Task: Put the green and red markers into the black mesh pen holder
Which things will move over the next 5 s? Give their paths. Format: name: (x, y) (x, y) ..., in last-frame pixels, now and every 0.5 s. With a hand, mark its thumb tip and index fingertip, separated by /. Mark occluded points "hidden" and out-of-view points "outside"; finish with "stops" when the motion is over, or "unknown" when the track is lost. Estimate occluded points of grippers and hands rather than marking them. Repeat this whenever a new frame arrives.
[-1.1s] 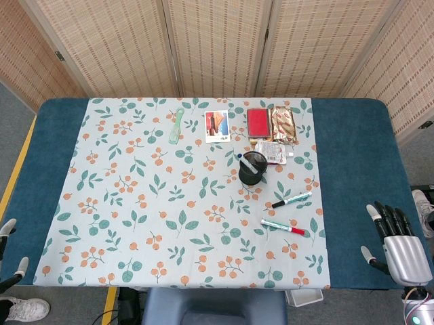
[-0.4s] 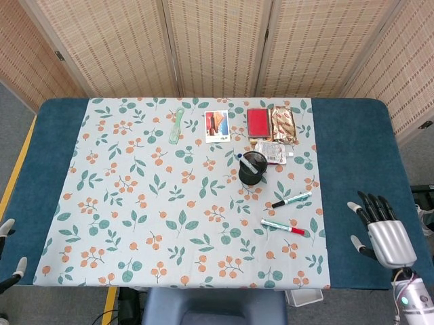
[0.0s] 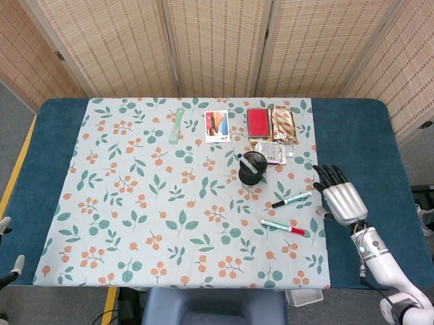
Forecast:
green marker with black cap: (292, 200) (292, 200) (292, 200) (292, 200) (292, 199) (294, 196) (282, 179) (262, 165) (247, 162) stops
left robot hand: (22, 257)/(9, 218) (17, 257)/(2, 219) (16, 257)/(1, 219) (16, 257)/(0, 220) (15, 257)/(0, 220) (12, 258)/(0, 222) (14, 258)/(0, 221) (12, 258)/(0, 222) (8, 259)/(0, 224) (13, 256)/(1, 219) (18, 254)/(4, 216)
right robot hand: (318, 209)/(315, 186) (303, 211)/(293, 190) (298, 210)/(288, 192) (292, 209)/(283, 194) (290, 205)/(283, 194) (291, 202)/(285, 192) (280, 184)/(279, 175) (258, 170)/(261, 160) (243, 168)/(248, 152) (251, 180)/(261, 142) (277, 219)/(275, 191)

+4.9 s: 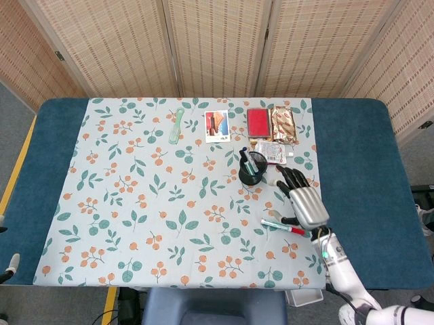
marker with red cap: (283, 227) (283, 227) (283, 227) (283, 227) (283, 227) (282, 225) (277, 213) (269, 181) (262, 156) (250, 160) (248, 169)
left robot hand: (17, 255)/(3, 217) (21, 251)/(8, 213) (23, 250)/(11, 211) (20, 251)/(7, 212) (19, 252)/(5, 213) (16, 253)/(1, 214) (16, 253)/(2, 214) (17, 253)/(2, 215) (12, 253)/(0, 216) (7, 253)/(0, 218) (12, 252)/(0, 215)
right robot hand: (271, 212)/(270, 182) (292, 238)/(291, 216) (283, 232)/(283, 214) (274, 230)/(273, 216) (271, 229)/(269, 216) (267, 226)/(267, 218) (269, 216)/(268, 206) (265, 184)/(267, 175) (260, 157)/(263, 149) (248, 158)/(250, 150) (262, 168)/(279, 125)

